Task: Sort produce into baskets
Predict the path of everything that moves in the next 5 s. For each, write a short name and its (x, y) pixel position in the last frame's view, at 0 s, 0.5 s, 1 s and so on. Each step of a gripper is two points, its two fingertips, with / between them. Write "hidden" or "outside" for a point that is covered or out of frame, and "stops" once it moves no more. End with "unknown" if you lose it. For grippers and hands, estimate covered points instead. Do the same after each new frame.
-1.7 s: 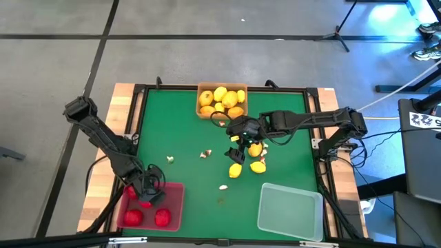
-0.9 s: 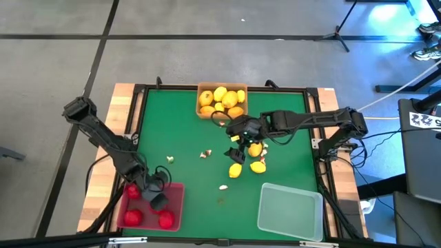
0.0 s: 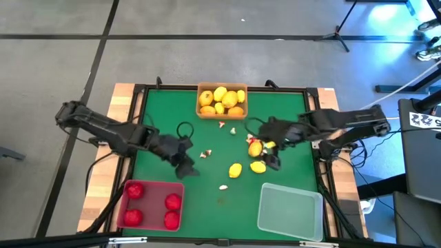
yellow lemon: (235, 170) (235, 170) (235, 170) hidden hidden hidden hidden hidden hidden hidden (216, 106)
robot's left gripper: (196, 163)/(201, 174) (219, 153)/(223, 166) (230, 152)/(238, 166) (232, 158)/(241, 170) (230, 165)/(241, 176) (231, 166)/(238, 173) (232, 165)/(238, 171) (231, 133)/(237, 138) (218, 100)/(225, 104) (216, 99)/(223, 103) (213, 97)/(224, 104)
robot's right gripper: (255, 159)/(257, 140) (273, 154)/(279, 135) (274, 159)/(281, 141) (274, 160)/(281, 142) (274, 161)/(281, 143) (273, 160)/(281, 142) (273, 160)/(281, 142) (273, 160)/(280, 142) (272, 158)/(280, 140) stops

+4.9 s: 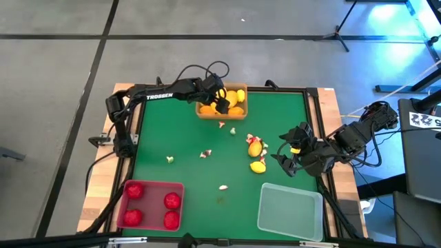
robot's left gripper: (213, 97)/(223, 103) (227, 114)/(235, 124) (239, 133)/(248, 144) (242, 137)/(251, 146) (254, 142)/(263, 152) (251, 145)/(260, 154) (252, 147)/(261, 155) (251, 147)/(258, 153) (248, 150)/(252, 154) (239, 127)/(244, 132) (217, 94)/(223, 97)
robot's right gripper: (272, 155)/(280, 138) (269, 157)/(278, 140) (272, 155)/(279, 136) (298, 129)/(304, 112) (292, 137)/(298, 121) stops

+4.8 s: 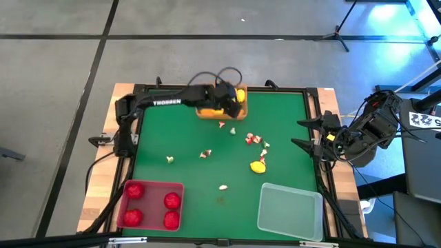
yellow lemon: (258, 167) (258, 167) (258, 167) (258, 167) (258, 167) (258, 167) (257, 167) (256, 167) (249, 142) (240, 110) (234, 98)
robot's left gripper: (226, 101)/(232, 104) (207, 93)/(213, 94) (205, 93)/(215, 96) (210, 95)/(219, 101) (238, 123)/(240, 135) (262, 155)/(260, 167) (261, 164)/(260, 176) (257, 165)/(257, 175) (258, 155)/(260, 162) (246, 112)/(251, 118) (229, 93)/(234, 98)

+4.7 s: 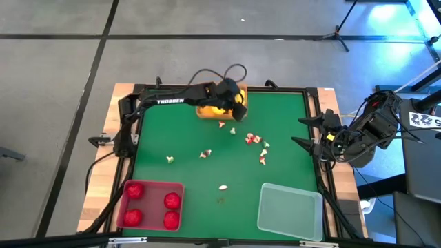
yellow lemon: (236, 98) (233, 98) (231, 99) (231, 103) (231, 108) stops
robot's left gripper: (237, 102)/(243, 107) (231, 96)/(237, 101) (233, 94)/(240, 101) (233, 96)/(239, 103) (217, 123)/(226, 129) (211, 157)/(219, 166) (185, 157)/(192, 168) (163, 153)/(172, 160) (164, 154)/(174, 160) (164, 157)/(174, 163) (167, 159)/(173, 163)
robot's right gripper: (292, 138)/(298, 121) (292, 134)/(300, 117) (293, 131)/(301, 114) (294, 131)/(301, 114) (299, 143)/(302, 124) stops

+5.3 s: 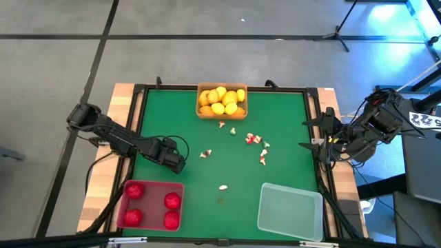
small pale green-white vegetable: hidden hidden (212, 156) (236, 152) (258, 157) (269, 177) (276, 188) (280, 192) (280, 198) (279, 205) (279, 206)
robot's left gripper: (168, 160)/(172, 162) (175, 162)/(176, 162) (200, 160)/(202, 161) (231, 145)/(232, 146) (267, 163)/(268, 164) (274, 178)/(274, 180) (275, 194)/(274, 196) (279, 194)/(279, 197) (274, 191)/(274, 200) (251, 134)/(254, 143) (237, 123)/(241, 130)

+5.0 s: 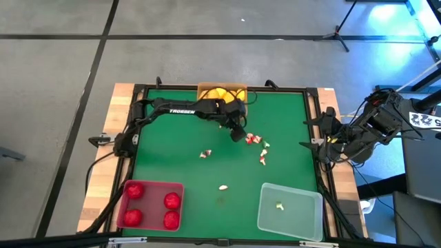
small pale green-white vegetable: hidden hidden hidden hidden hidden (262, 145) (274, 166) (283, 192) (280, 197) (277, 202) (274, 207)
robot's left gripper: (237, 123)/(241, 130) (231, 126)/(235, 134) (232, 127)/(236, 134) (232, 129)/(234, 132) (233, 131)/(234, 133) (255, 140)/(256, 142) (272, 166)/(272, 169) (282, 193)/(282, 196) (278, 199)/(278, 205) (273, 170)/(275, 180) (235, 133)/(240, 141)

